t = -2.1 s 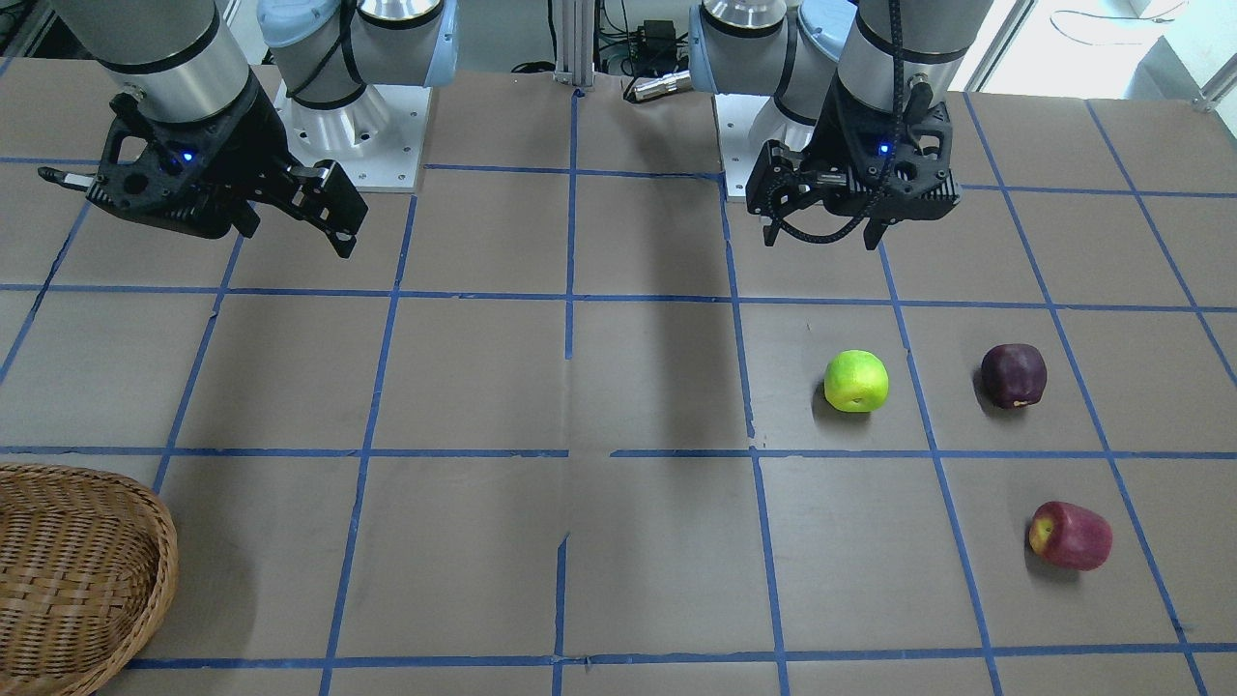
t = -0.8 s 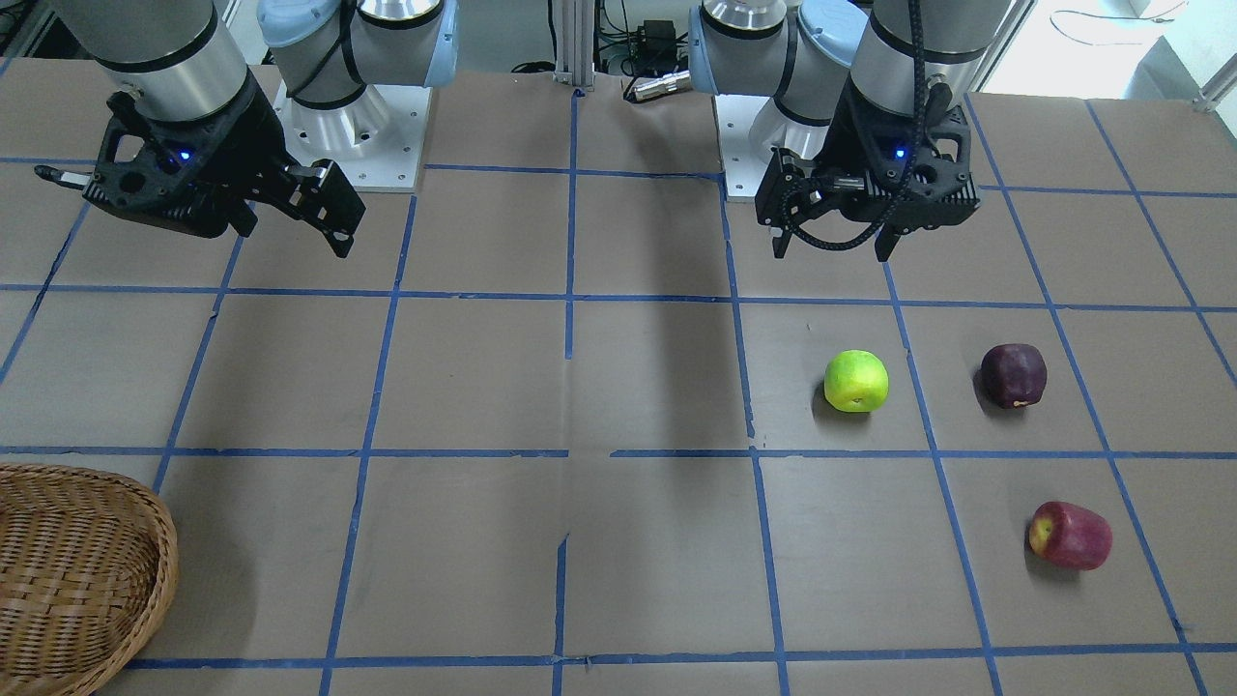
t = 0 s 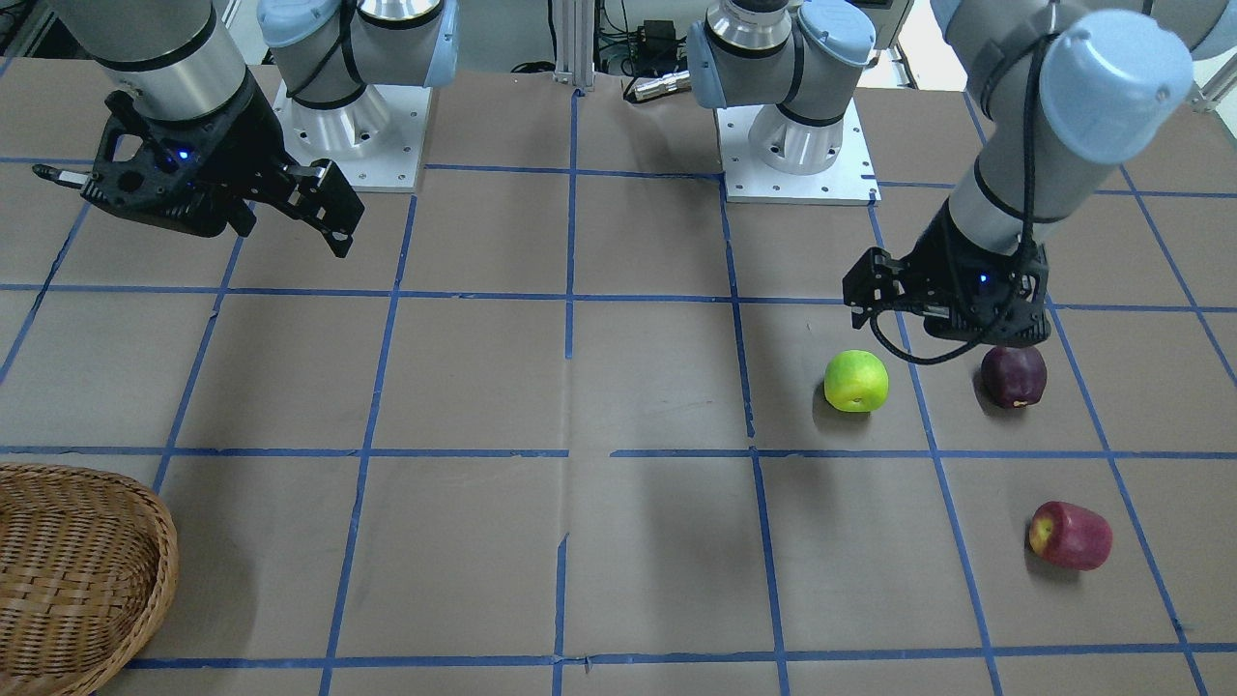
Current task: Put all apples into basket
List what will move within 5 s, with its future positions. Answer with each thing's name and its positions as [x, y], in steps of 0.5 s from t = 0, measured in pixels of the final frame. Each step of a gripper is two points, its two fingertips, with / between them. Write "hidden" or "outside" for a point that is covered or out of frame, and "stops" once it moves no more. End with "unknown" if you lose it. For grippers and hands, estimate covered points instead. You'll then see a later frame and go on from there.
green apple: [856, 381] [856, 381] [857, 384] [858, 388] [816, 400] [695, 426] [598, 441] [569, 439] [563, 440] stops
robot's left gripper: [941, 333]/[858, 323] [941, 384]/[869, 378] [896, 387]/[833, 380] [881, 385]/[820, 375] [878, 409]/[824, 403] [759, 423]/[704, 434] [601, 424]/[542, 433] [595, 428]/[525, 436] [745, 413]/[668, 423] [971, 391]/[896, 378] [1078, 394]/[1010, 366]
robot's right gripper: [340, 246]/[249, 225] [340, 246]/[250, 225] [340, 245]/[250, 225] [338, 247]/[248, 226] [336, 248]/[246, 226] [336, 252]/[245, 230] [312, 262]/[223, 237] [292, 287]/[209, 259] [342, 301]/[261, 280] [468, 357]/[388, 344] [556, 413]/[481, 400]

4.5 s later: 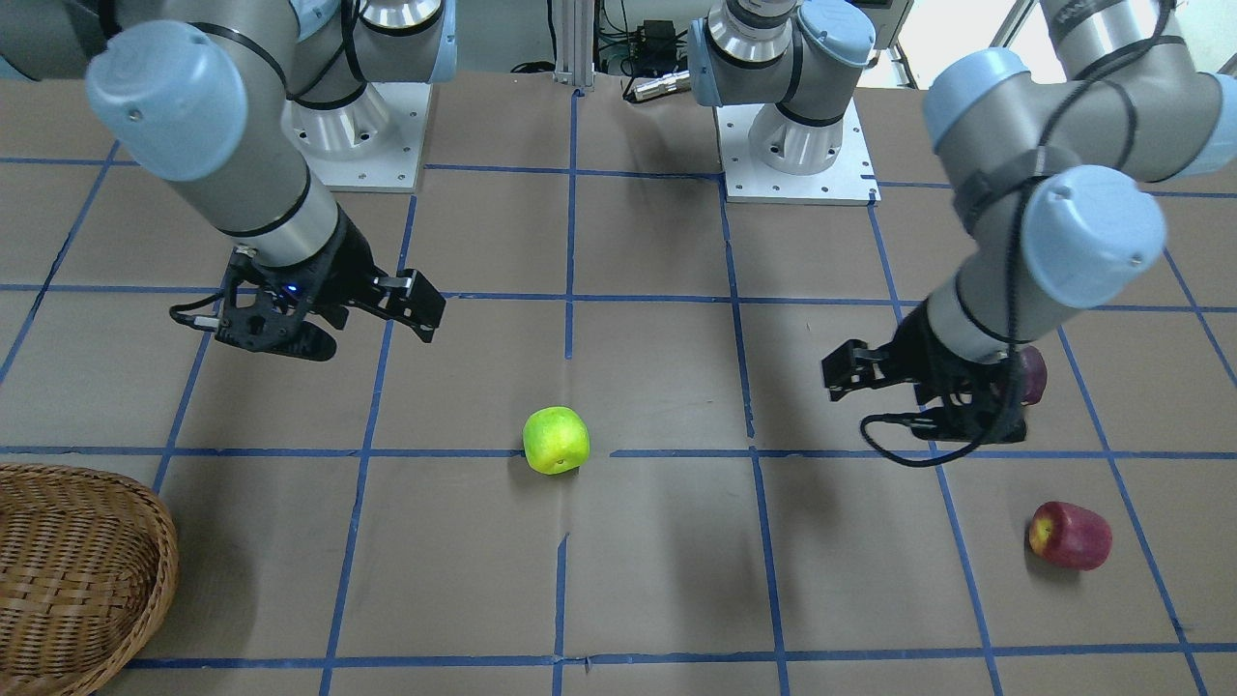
green apple: [557, 441] [557, 441] [557, 441] [557, 441] [484, 456] [405, 472] [325, 488] hidden hidden hidden hidden
dark purple apple: [1013, 375] [1013, 375] [1013, 375] [1013, 375] [929, 400] [837, 427] [745, 453] [668, 450] [594, 439] [562, 435] [562, 435]
robot's left gripper: [968, 391]/[893, 379] [1077, 393]/[1009, 366] [1056, 386]/[995, 360] [1035, 387]/[976, 364] [1024, 398]/[971, 379] [918, 424]/[861, 418] [719, 446]/[660, 448] [594, 430]/[537, 427] [608, 436]/[536, 436] [824, 456]/[751, 470] [1066, 518]/[986, 508]
robot's right gripper: [466, 356]/[386, 343] [556, 413]/[480, 400] [582, 435]/[509, 426] [586, 441]/[516, 432] [583, 451]/[521, 443] [544, 458]/[479, 448] [326, 494]/[249, 481] [84, 506]/outside outside outside outside

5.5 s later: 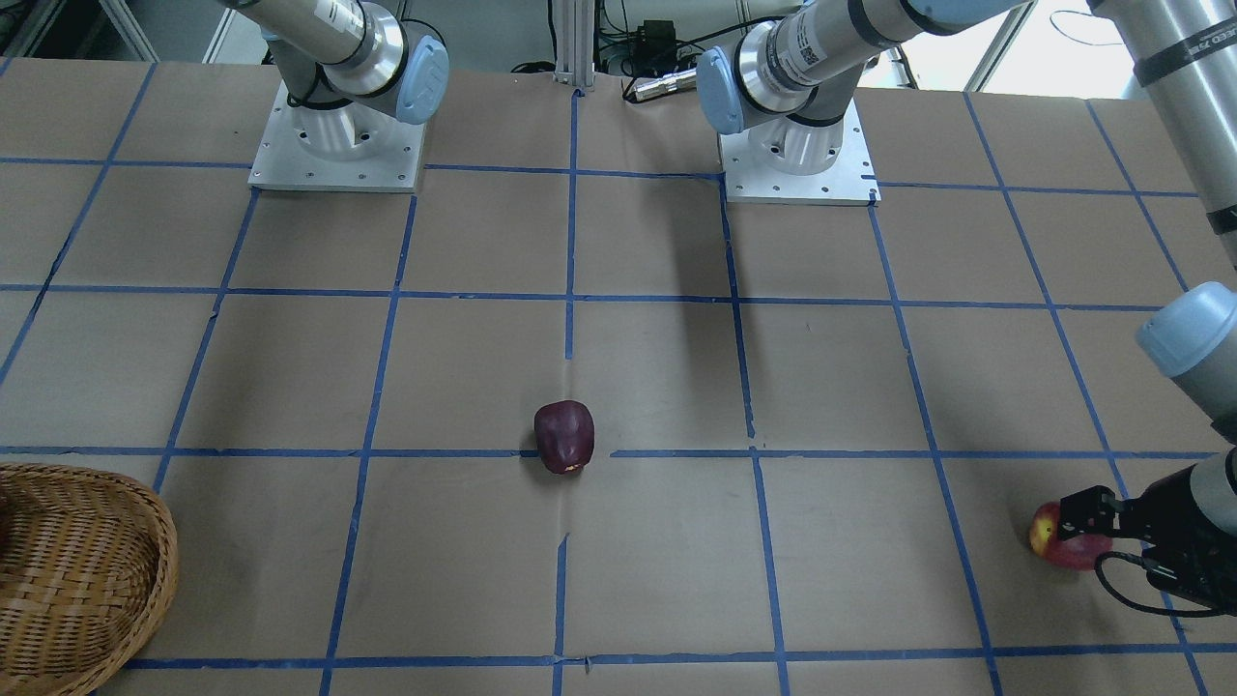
dark purple apple: [562, 435] [562, 435] [562, 435] [562, 435] [562, 438] [562, 440] [544, 446] [365, 474] [186, 502] [91, 528] [58, 552]
red apple: [1069, 536] [1063, 536] [1056, 534] [1016, 503] [938, 488] [856, 473] [774, 459] [686, 450] [598, 441] [560, 437] [560, 437]
robot's left gripper: [1137, 562]/[1058, 534] [1091, 544]/[1024, 517] [1066, 529]/[1017, 510] [1012, 478]/[960, 468] [925, 436]/[873, 443] [831, 416]/[780, 429] [760, 441]/[708, 455] [680, 437]/[625, 446] [594, 429]/[543, 436] [607, 413]/[537, 424] [722, 341]/[641, 345]
robot's right gripper: outside [168, 486]/[61, 502] [448, 443]/[360, 451] [565, 426]/[489, 427] [595, 434]/[524, 435] [599, 435]/[531, 436] [588, 444]/[532, 445] [492, 467]/[430, 460] [212, 510]/[141, 495] [24, 552]/outside [19, 570]/outside

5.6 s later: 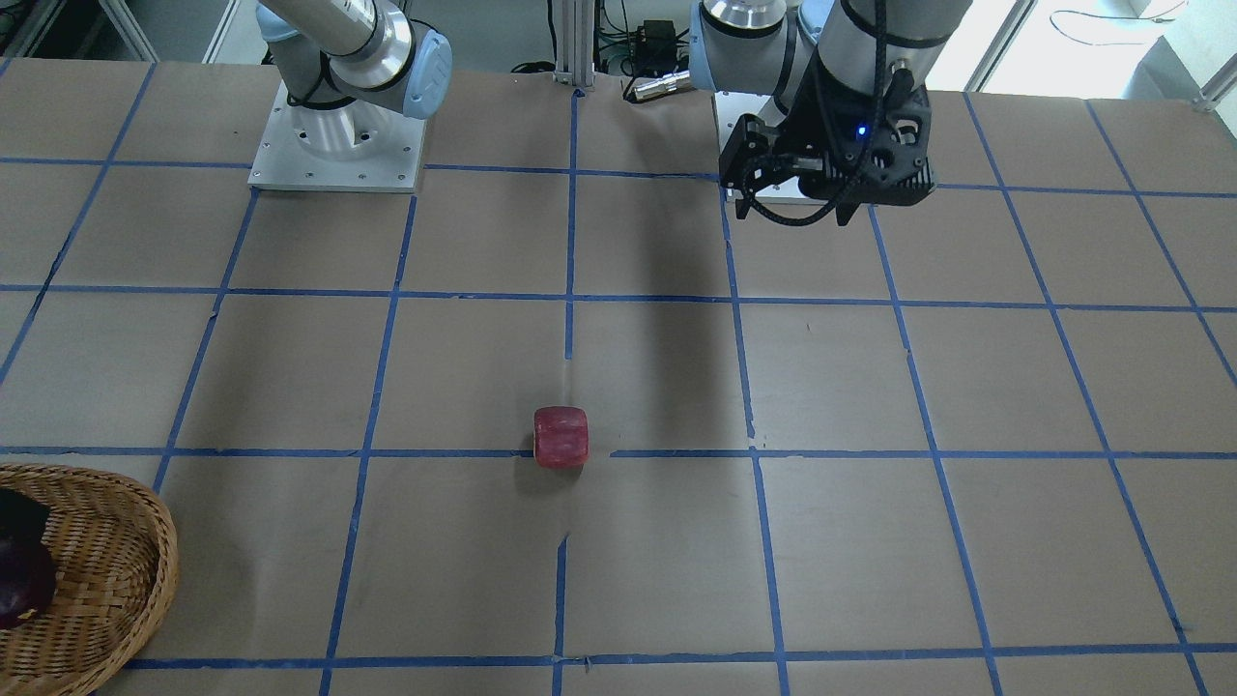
red apple: [560, 437] [560, 437] [560, 437] [562, 436] [564, 436] [566, 435] [466, 455] [316, 485] [166, 515] [88, 540] [63, 562]
robot's left gripper: [832, 222]/[742, 215] [841, 230]/[749, 222] [842, 249]/[749, 241] [842, 246]/[749, 238] stops
robot's right gripper: [19, 541]/outside [253, 476]/[158, 477] [487, 434]/[405, 437] [571, 431]/[497, 431] [596, 430]/[524, 431] [603, 451]/[534, 450] [597, 450]/[545, 450] [486, 480]/[427, 470] [206, 548]/[146, 527] [71, 582]/[3, 569] [71, 596]/[1, 583]

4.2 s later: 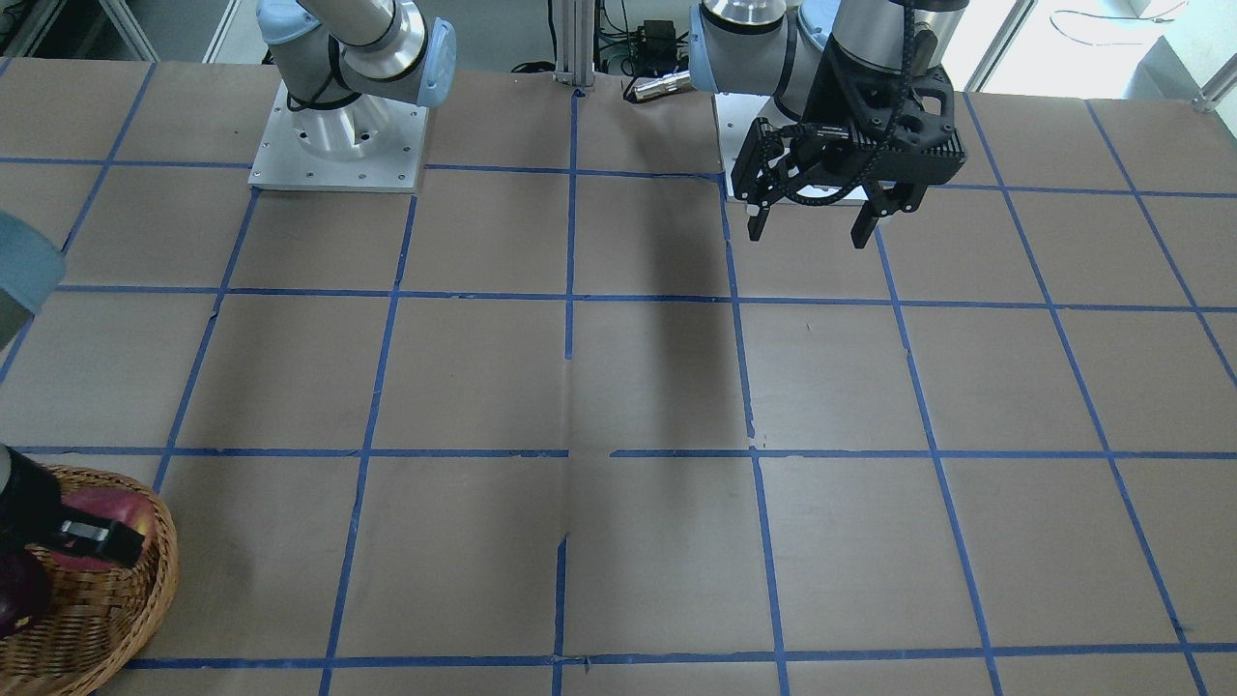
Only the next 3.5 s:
red apple: [102, 528] [77, 550] [65, 574] [77, 596] [75, 589] stops
robot's right gripper: [118, 560]/[52, 544] [70, 592]/[3, 580] [76, 590]/outside [150, 478]/[52, 464] [306, 357]/[202, 348] [352, 254]/[254, 248] [351, 249]/[256, 240] [341, 239]/[244, 228]

